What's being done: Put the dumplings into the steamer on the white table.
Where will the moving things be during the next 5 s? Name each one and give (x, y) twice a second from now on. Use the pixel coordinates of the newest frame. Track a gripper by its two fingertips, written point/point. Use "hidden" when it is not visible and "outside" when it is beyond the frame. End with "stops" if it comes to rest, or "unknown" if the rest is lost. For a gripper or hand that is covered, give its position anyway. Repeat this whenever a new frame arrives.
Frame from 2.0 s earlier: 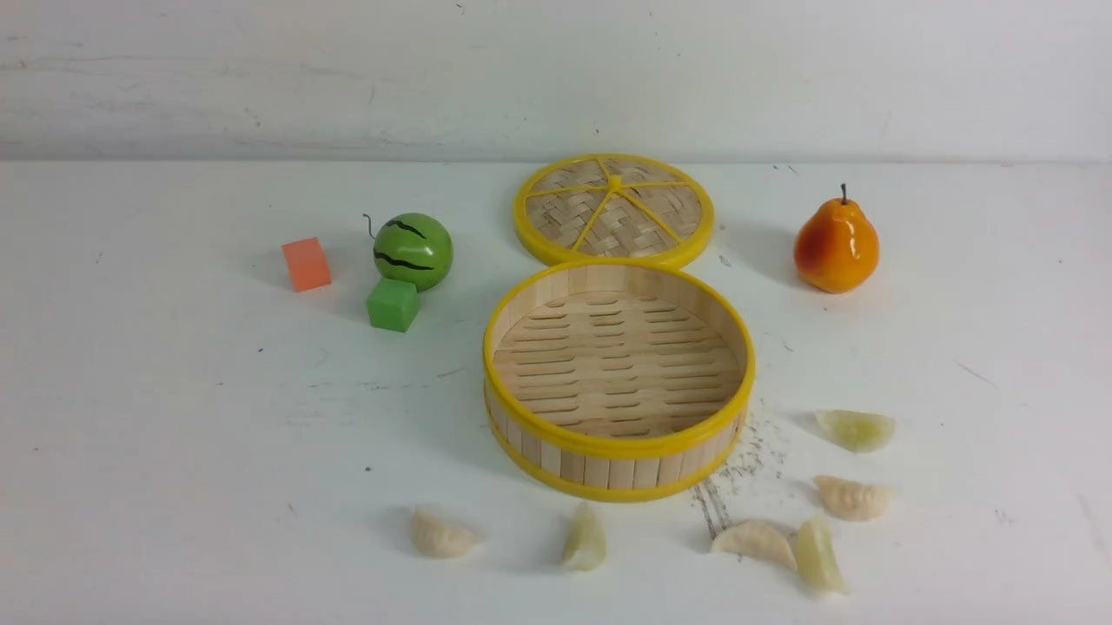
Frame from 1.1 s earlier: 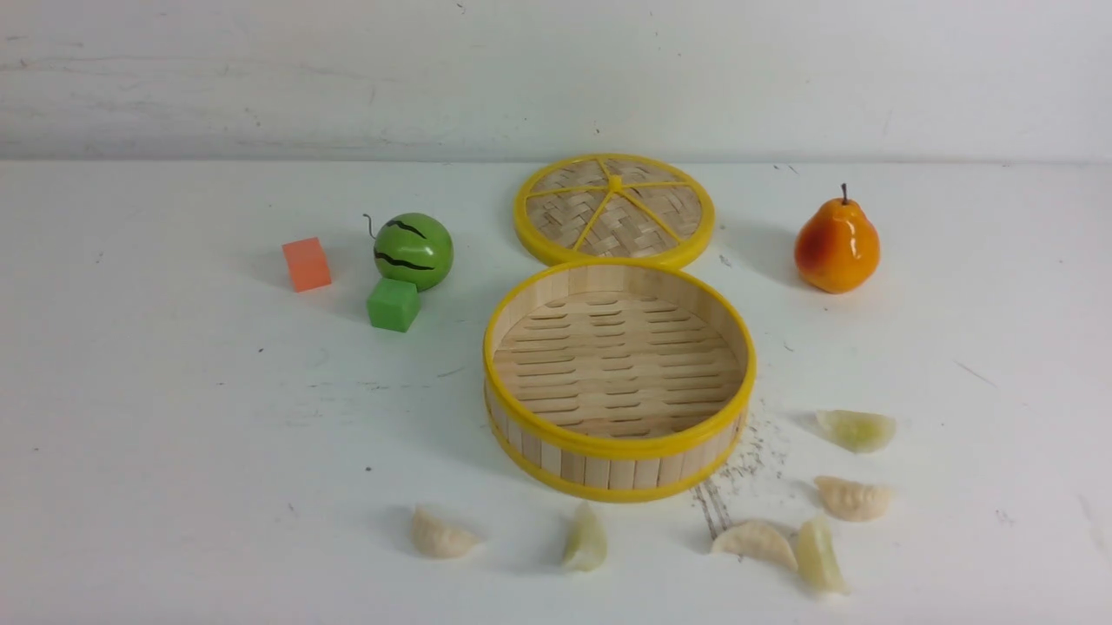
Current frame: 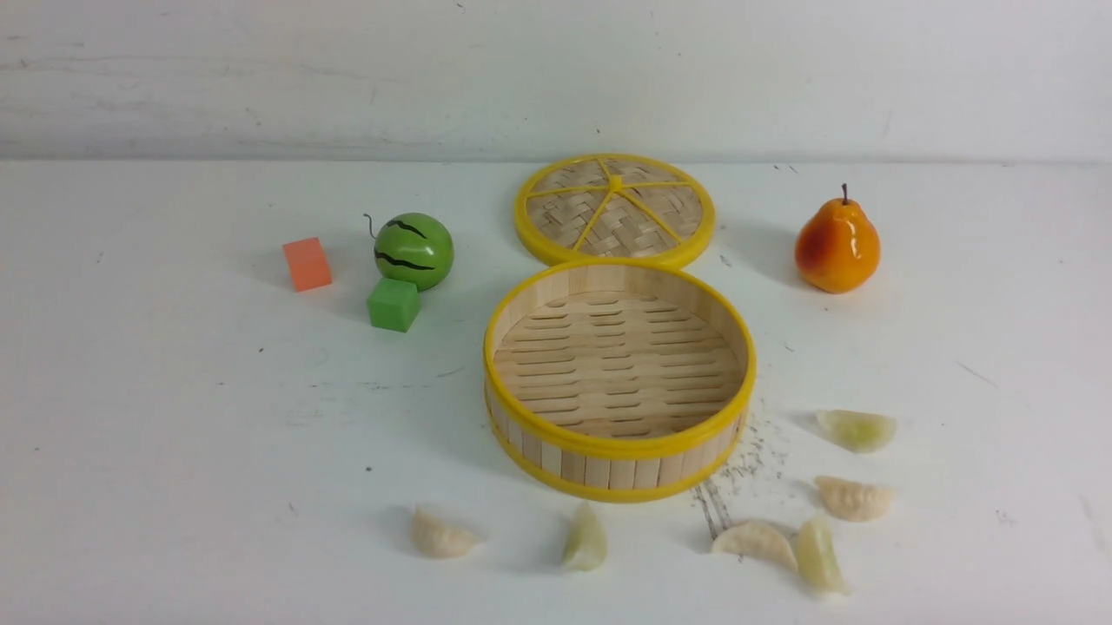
white dumpling: (443, 535) (443, 535) (443, 535) (443, 535) (443, 535) (443, 535) (442, 537) (467, 502) (575, 364) hidden (676, 328)
robot's left gripper: outside outside outside/(44, 591) outside/(6, 525) (21, 585)/(22, 585) (255, 522)/(308, 524) (394, 532)/(477, 512) (418, 523)/(443, 522) (528, 277)/(554, 277) (653, 325)/(675, 326) (631, 324)/(696, 327)
robot's right gripper: outside outside outside outside (1066, 451)/(1067, 451) (956, 551)/(957, 550) (962, 544)/(963, 543) (960, 542)/(962, 539) (946, 509)/(949, 506) (945, 508)/(949, 504) (960, 502)/(965, 497)

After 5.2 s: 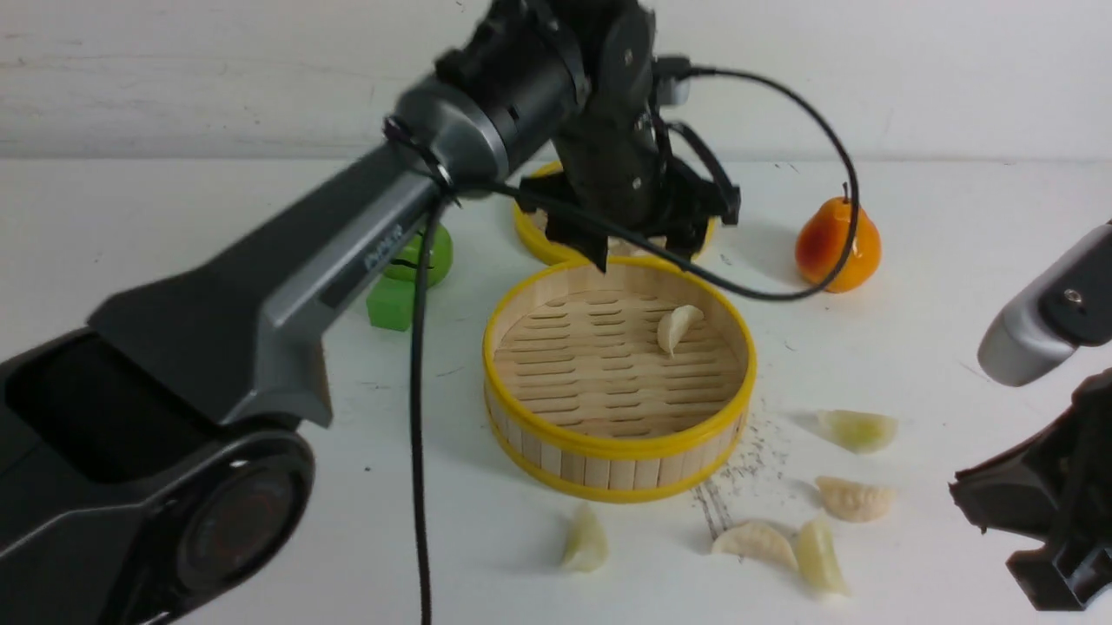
bamboo steamer basket with yellow rim: (619, 379) (619, 379) (619, 379) (619, 379) (627, 367) (644, 346) (643, 349) (643, 349) (643, 349) (643, 349) (631, 369)
white dumpling: (676, 328) (676, 328) (676, 328) (676, 328) (681, 319) (692, 302) (692, 304) (692, 304) (692, 304) (692, 304) (672, 316)
robot's left gripper: (610, 252)/(687, 257) (508, 155)/(598, 169) (493, 535)/(576, 568) (567, 531)/(640, 560) (565, 555)/(590, 567) (628, 299)/(653, 304) (648, 296)/(670, 298) (628, 330)/(647, 330) (629, 329)/(652, 331) (566, 332)/(630, 344) (571, 415)/(571, 415)
robot's right gripper: (960, 501)/(965, 495) (1037, 518)/(1045, 510) (1086, 503)/(1096, 494) (1092, 502)/(1104, 492) (1093, 510)/(1108, 497) (1092, 510)/(1109, 497) (1092, 506)/(1109, 492) (1073, 550)/(1091, 534) (1068, 541)/(1087, 525) stops

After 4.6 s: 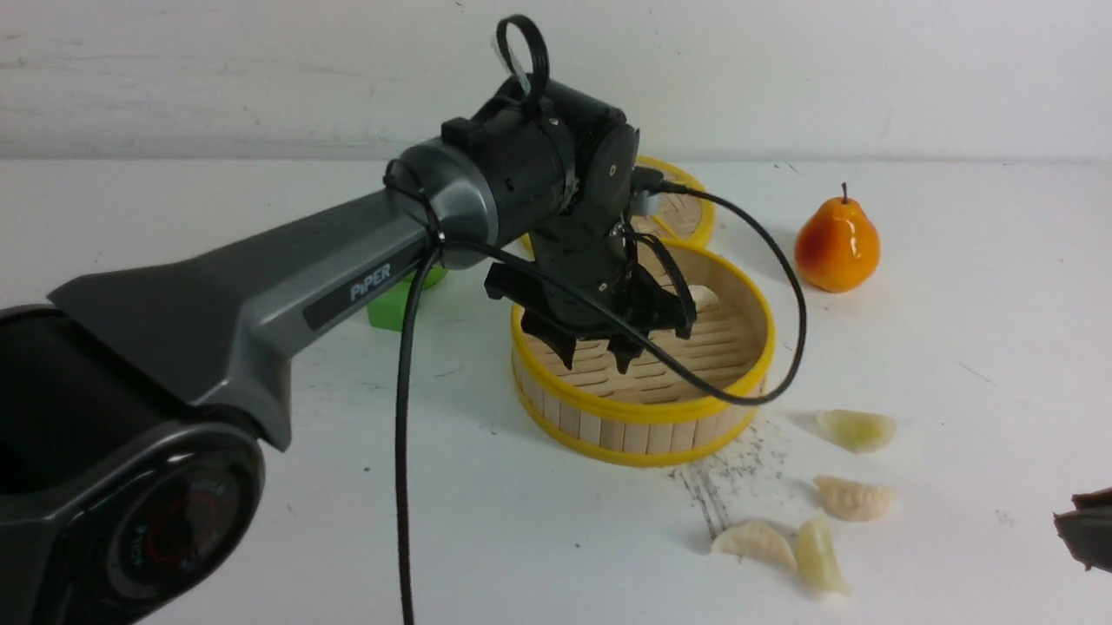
bamboo steamer basket with yellow rim: (643, 349) (628, 374) (612, 398) (606, 408) stops
white dumpling: (692, 304) (667, 319) (642, 334) (632, 340) stops
pale green dumpling: (857, 429) (857, 429) (857, 429) (857, 429) (857, 429) (864, 429) (874, 413) (636, 392) (535, 377) stops
robot's left gripper: (575, 350)/(625, 361) (569, 416)/(569, 416) (566, 456)/(567, 456) (426, 302)/(426, 303) (121, 557)/(121, 557) (110, 610)/(111, 610) (96, 597)/(96, 597) (104, 585)/(105, 585) (105, 582)/(107, 582) (112, 586)/(114, 586) (120, 595)/(123, 595)
robot's right gripper: (1065, 535)/(1085, 519) (1067, 543)/(1088, 525) (1082, 544)/(1105, 525) (1018, 378)/(1019, 378) (877, 393)/(892, 387) (838, 447)/(892, 413) (846, 414)/(871, 398) (565, 361)/(592, 343) (520, 381)/(569, 350) (722, 373)/(776, 330) (827, 464)/(884, 443)

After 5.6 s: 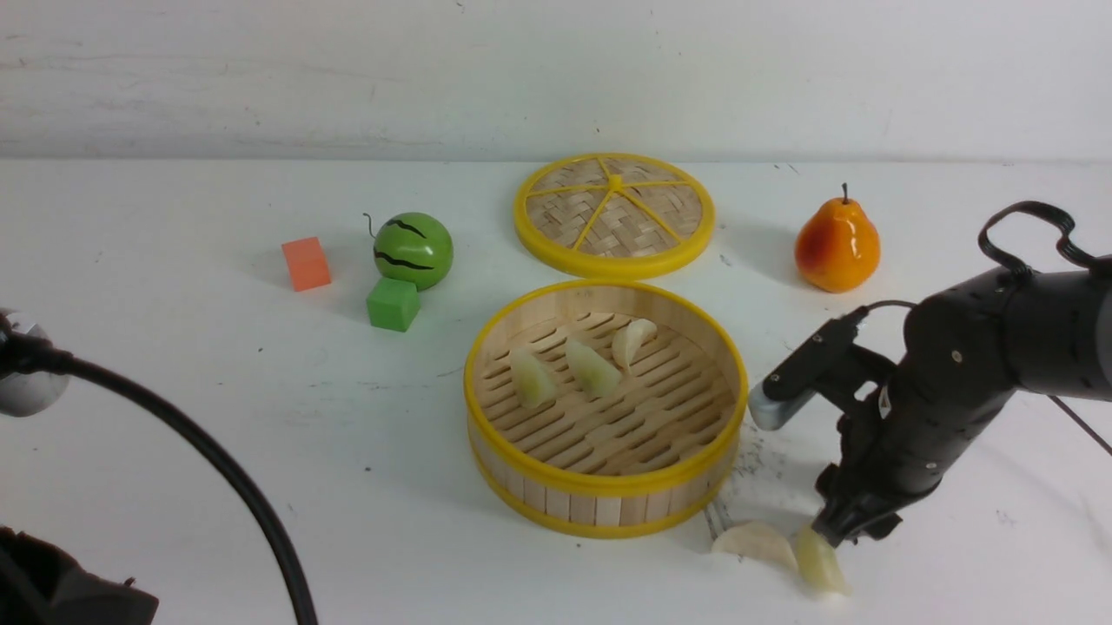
white dumpling: hidden (692, 358) (635, 404) (596, 429) stops
pale green dumpling: (818, 557) (818, 557) (818, 557) (818, 557) (818, 557) (832, 565) (845, 536) (724, 371) (649, 409) stops
white dumpling: (754, 542) (754, 542) (754, 542) (754, 542) (754, 542) (756, 539) (763, 526) (763, 526) (763, 526) (762, 526) (749, 519)
robot's left gripper: (124, 615)/(128, 617) (122, 615)/(128, 617) (131, 602)/(138, 605) (131, 602)/(138, 605) (131, 601)/(139, 604) (132, 598)/(141, 602) (132, 598)/(142, 602) (137, 590)/(147, 594) (127, 607)/(137, 611) (122, 613)/(135, 618) (127, 623)/outside
robot's right gripper: (834, 533)/(867, 495) (817, 419)/(839, 403) (585, 435)/(607, 422) (625, 396)/(696, 354) (819, 516)/(896, 491) (773, 566)/(837, 544) (843, 557)/(877, 541) (659, 337)/(691, 329) (616, 405)/(657, 394) (732, 443)/(801, 411) (732, 526)/(792, 493)

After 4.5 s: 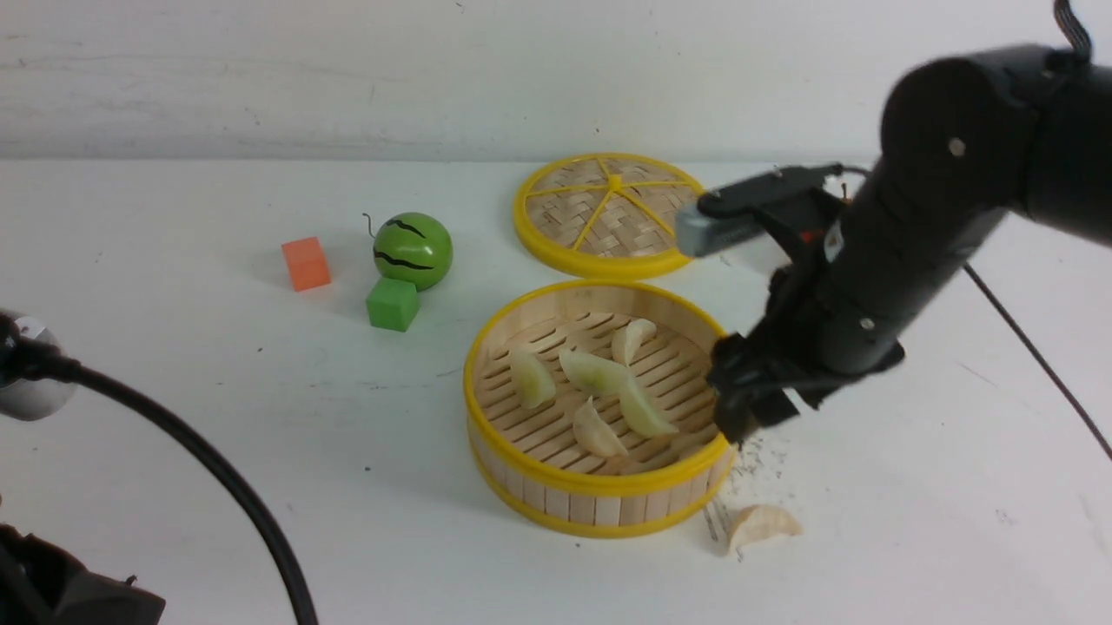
white dumpling: (763, 526) (750, 519) (738, 513) (752, 459) (775, 469) (791, 486) (793, 487) (791, 429) (719, 378) (677, 383) (671, 385)
robot's left gripper: (123, 612)/(135, 617) (127, 623)/outside outside outside outside outside outside outside outside outside outside
robot's right gripper: (724, 430)/(794, 396) (736, 527)/(796, 494) (757, 547)/(777, 532) (781, 493)/(782, 492) (737, 403)/(740, 402) (771, 380)/(774, 378) (763, 520)/(812, 475) (777, 477)/(794, 461) (675, 349)/(696, 339) (659, 344)/(706, 327) (807, 259)/(812, 256)

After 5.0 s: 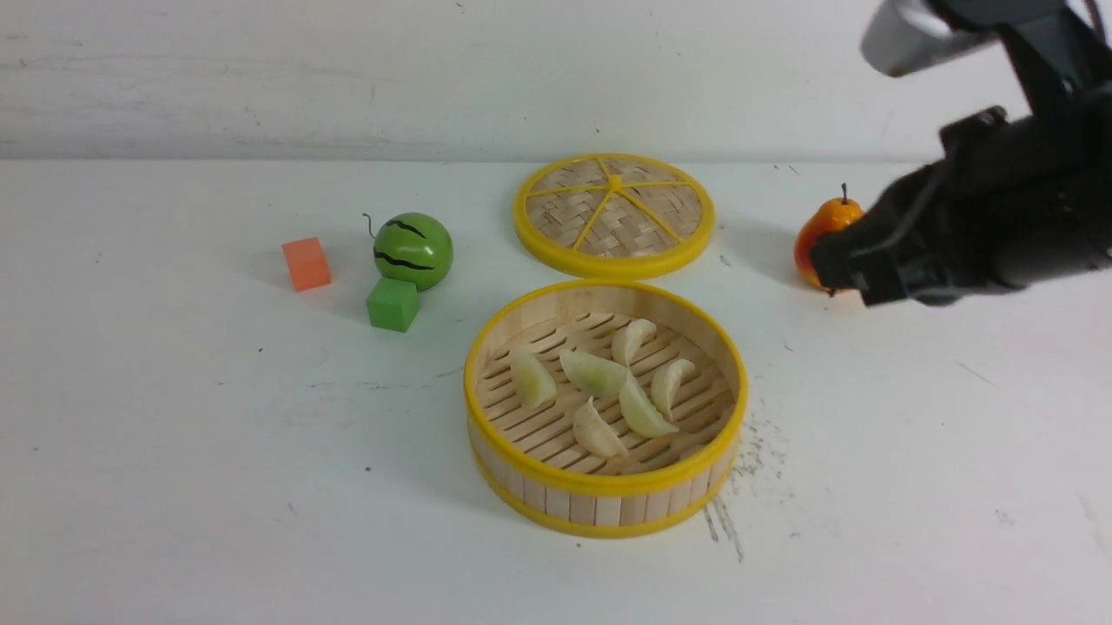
robot's left gripper: outside outside outside outside outside outside outside outside (36, 601)/(42, 602) outside outside
robot's right gripper: (817, 263)/(820, 262) (1004, 285)/(1004, 284) (1073, 336)/(1076, 333) (1109, 332)/(1110, 330) outside outside outside stops

